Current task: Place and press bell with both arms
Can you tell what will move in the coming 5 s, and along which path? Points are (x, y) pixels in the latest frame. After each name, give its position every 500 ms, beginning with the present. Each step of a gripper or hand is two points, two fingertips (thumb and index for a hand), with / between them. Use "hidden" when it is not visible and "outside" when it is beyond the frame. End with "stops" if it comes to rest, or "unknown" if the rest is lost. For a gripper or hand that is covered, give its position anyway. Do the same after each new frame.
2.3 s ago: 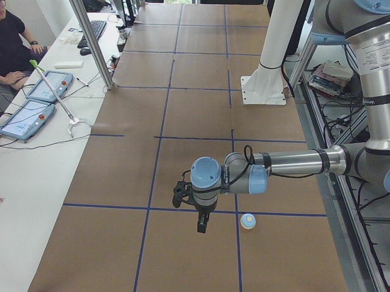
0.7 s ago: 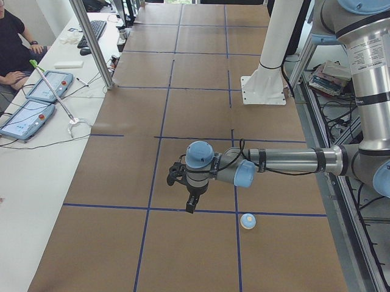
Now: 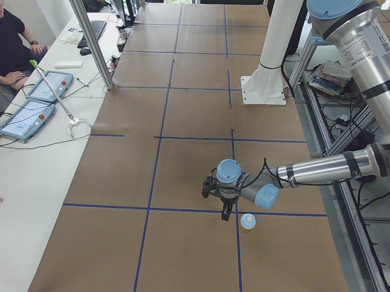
small blue and white bell: (248, 221) (248, 221) (248, 221) (248, 221) (236, 206) (222, 187) (208, 169) (197, 141) (186, 113) (178, 93) (175, 89)
right gripper: (225, 220)/(227, 214) (234, 228)/(238, 219) (242, 233)/(245, 223) (243, 234)/(247, 223) (232, 217)/(236, 208) (219, 197)/(222, 189) (205, 177)/(208, 170) (196, 148)/(197, 143) (186, 119)/(186, 115) (179, 99)/(178, 95) (177, 94)/(175, 91)
human hand on the left: (23, 73)/(29, 75) (23, 73)/(29, 75) (23, 73)/(29, 75) (23, 73)/(29, 75) (26, 71)/(31, 73) (29, 68)/(34, 70) (33, 65)/(36, 68) (31, 58)/(34, 62) (28, 51)/(32, 55) (27, 47)/(30, 51) (26, 48)/(29, 52)
human hand on the right: (34, 51)/(38, 54) (34, 51)/(38, 54) (34, 51)/(38, 54) (34, 51)/(38, 54) (32, 54)/(37, 56) (31, 57)/(35, 60) (30, 60)/(34, 63) (27, 60)/(30, 63) (23, 59)/(26, 63) (20, 59)/(23, 64) (19, 61)/(22, 65)

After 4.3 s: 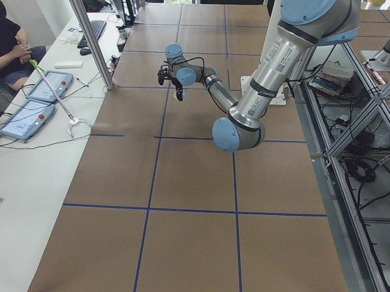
small blue and white bell: (179, 95) (176, 91) (173, 87) (171, 85) (171, 86) (171, 87) hidden hidden hidden (171, 87) (171, 87)
right gripper: (180, 100)/(179, 97) (178, 96)/(176, 92) (175, 91)/(173, 88) (172, 87)/(170, 85) (169, 86)/(167, 83) (165, 94)/(163, 91) (159, 118)/(157, 115) (163, 151)/(162, 149) (173, 189)/(173, 187) (182, 224)/(182, 222) (183, 223)/(183, 221)
left gripper: outside outside outside outside outside outside outside outside outside (190, 16)/(190, 14) (186, 46)/(186, 46)
human hand on the left: (27, 47)/(30, 51) (26, 48)/(30, 52) (25, 49)/(29, 53) (25, 49)/(28, 53) (24, 48)/(27, 52) (23, 48)/(26, 51) (24, 48)/(27, 52) (22, 50)/(25, 54) (19, 52)/(21, 57) stops
human hand on the right: (21, 59)/(24, 63) (19, 60)/(22, 64) (18, 61)/(21, 65) (17, 62)/(20, 65) (16, 61)/(19, 65) (16, 61)/(18, 64) (16, 61)/(19, 64) (19, 59)/(22, 62) (23, 55)/(26, 59) (25, 52)/(28, 57) (14, 51)/(17, 56)

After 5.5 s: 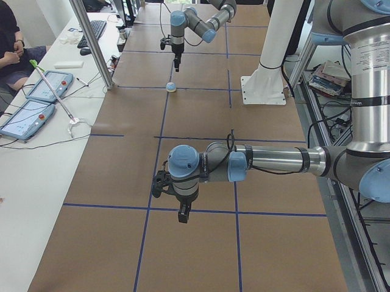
right gripper: (183, 223)/(183, 221) (183, 222)/(183, 220) (183, 221)/(183, 220) (183, 221)/(183, 220) (183, 222)/(183, 220) (183, 222)/(183, 220) (184, 224)/(185, 222) (186, 227)/(187, 225) (188, 230)/(189, 229) (192, 230)/(192, 228) (198, 230)/(198, 228)
left gripper: (177, 72)/(177, 71) (172, 78)/(172, 77) (168, 83)/(168, 82) (170, 84)/(170, 83) (170, 84)/(170, 83) (166, 80)/(166, 79) (166, 66)/(166, 65) (169, 43)/(169, 41) (172, 19)/(172, 18) outside outside

